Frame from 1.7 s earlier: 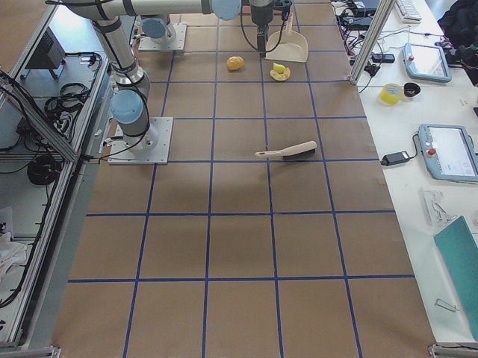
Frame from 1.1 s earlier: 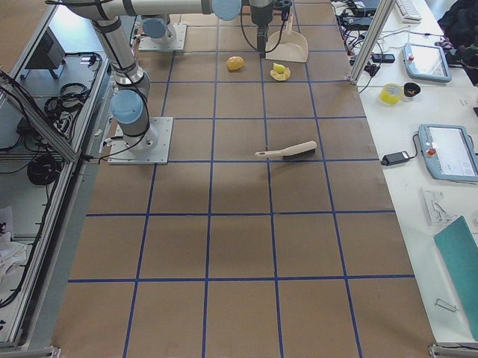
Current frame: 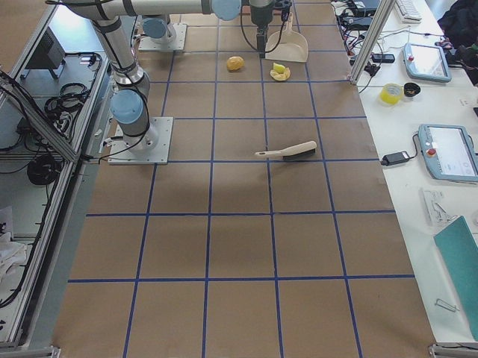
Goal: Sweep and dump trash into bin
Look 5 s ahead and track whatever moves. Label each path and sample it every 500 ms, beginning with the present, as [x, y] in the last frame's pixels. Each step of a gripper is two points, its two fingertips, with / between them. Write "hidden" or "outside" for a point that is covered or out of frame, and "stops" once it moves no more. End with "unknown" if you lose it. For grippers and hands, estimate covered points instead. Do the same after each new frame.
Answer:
beige hand brush: [291, 151] [291, 151] [291, 151] [291, 151] [291, 151] [291, 151] [291, 151] [292, 149] [292, 146] [291, 138] [285, 118]
robot's left gripper: outside outside outside [279, 5]/[295, 5] [286, 14]/[301, 14] [285, 20]/[300, 20] [283, 24]/[298, 24] [287, 26]/[293, 26] [289, 22]/[295, 22] [285, 26]/[291, 25] [279, 25]/[284, 26]
robot's right gripper: [265, 43]/[263, 58] [265, 43]/[263, 58] [266, 47]/[263, 62] [265, 80]/[263, 97] [266, 120]/[274, 139] [265, 147]/[277, 163] [258, 149]/[270, 164] [258, 151]/[267, 164] [262, 156]/[266, 160] [267, 143]/[270, 148] [261, 109]/[262, 113]

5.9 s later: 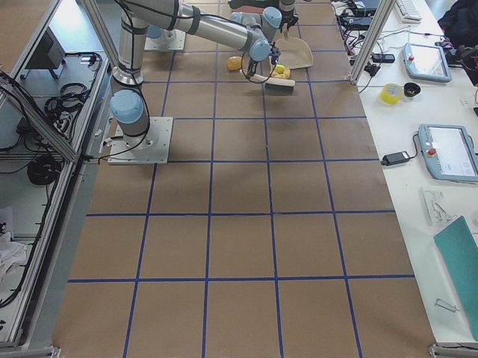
beige hand brush: [273, 82] [281, 70] [287, 62] [278, 68] [261, 75] [248, 73] [236, 69] [235, 64] [242, 58] [251, 57] [262, 66]
beige dustpan: [291, 51] [291, 51] [291, 51] [287, 47] [278, 38] [264, 39] [249, 44] [242, 46] stops
yellow sponge piece: [279, 68] [283, 58] [287, 52] [284, 48] [275, 38] [262, 39] [246, 44] hidden hidden hidden hidden
curved bread piece: [281, 75] [284, 64] [287, 56] [285, 52] [276, 44] [263, 46] [248, 51] hidden hidden hidden hidden
robot's left gripper: [281, 32]/[287, 31] [281, 33]/[286, 32] [281, 33]/[287, 32] [282, 29]/[288, 28] [277, 17]/[282, 17] [256, 19]/[261, 19] [241, 26]/[246, 26] stops
robot's right gripper: [248, 74]/[247, 78] [256, 66]/[256, 70] [260, 58]/[260, 63] [254, 64]/[254, 68] [236, 65]/[235, 68] [217, 58]/[215, 60] [207, 53]/[205, 56] [213, 58]/[211, 62] [219, 52]/[219, 57] [225, 53]/[225, 57] [235, 63]/[235, 67]

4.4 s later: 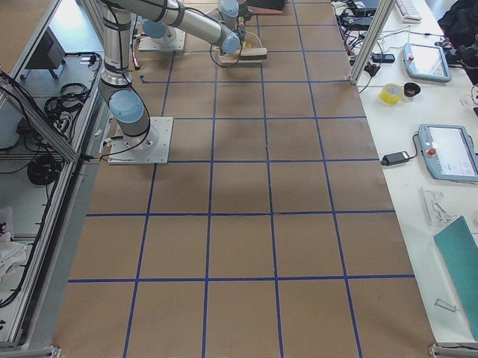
beige hand brush: [248, 54] [259, 64] [264, 69] [254, 66] [244, 63] [238, 60] [241, 60] [245, 60] [256, 67] [277, 80] [293, 99]
beige dustpan: [243, 46] [242, 47] [242, 48] [243, 47] [243, 47] [244, 46] [244, 46] [244, 46] [247, 44] [254, 23] [258, 4]
orange potato-shaped lump: hidden hidden [236, 59] [237, 57] [239, 55] [240, 52] [243, 47] [246, 41] [250, 37] [258, 20] [264, 4]
robot's left gripper: [239, 26]/[245, 26] [240, 27]/[245, 27] [240, 28]/[245, 28] [240, 28]/[245, 28] [240, 28]/[245, 28] [241, 27]/[246, 27] [241, 27]/[247, 27] [241, 27]/[247, 27] [243, 26]/[248, 26] [250, 13]/[256, 13] outside
robot's right gripper: [222, 51]/[222, 55] [232, 60]/[232, 64] [235, 70]/[235, 74] [212, 60]/[211, 64] [207, 52]/[205, 55] [214, 50]/[213, 54] [218, 45]/[217, 49] [221, 53]/[220, 57] [227, 59]/[226, 63] [249, 77]/[249, 81] [269, 101]/[269, 106]

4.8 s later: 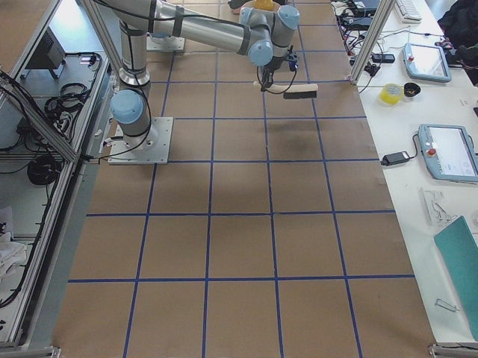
beige hand brush: [291, 89] [296, 112] [301, 134] [301, 147] [297, 150] stops
robot's right gripper: [263, 88]/[263, 92] [273, 121]/[273, 126] [275, 140]/[275, 146] [271, 144]/[271, 149] [267, 147]/[267, 152] [267, 149]/[268, 158] [270, 138]/[272, 154] [266, 115]/[268, 132] [267, 76]/[267, 93] [267, 45]/[265, 60] [272, 39]/[272, 54]

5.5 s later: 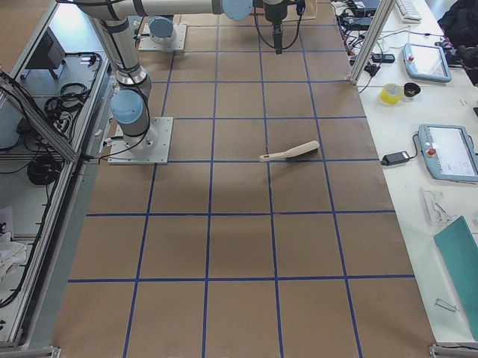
beige dustpan: [294, 5] [293, 16] [292, 26] [291, 37] [288, 40] stops
robot's left gripper: outside [290, 9]/[296, 8] [289, 18]/[294, 18] [286, 23]/[291, 23] [283, 25]/[288, 25] [284, 25]/[289, 25] [284, 24]/[290, 24] [283, 21]/[292, 21] [282, 2]/[290, 4] outside outside

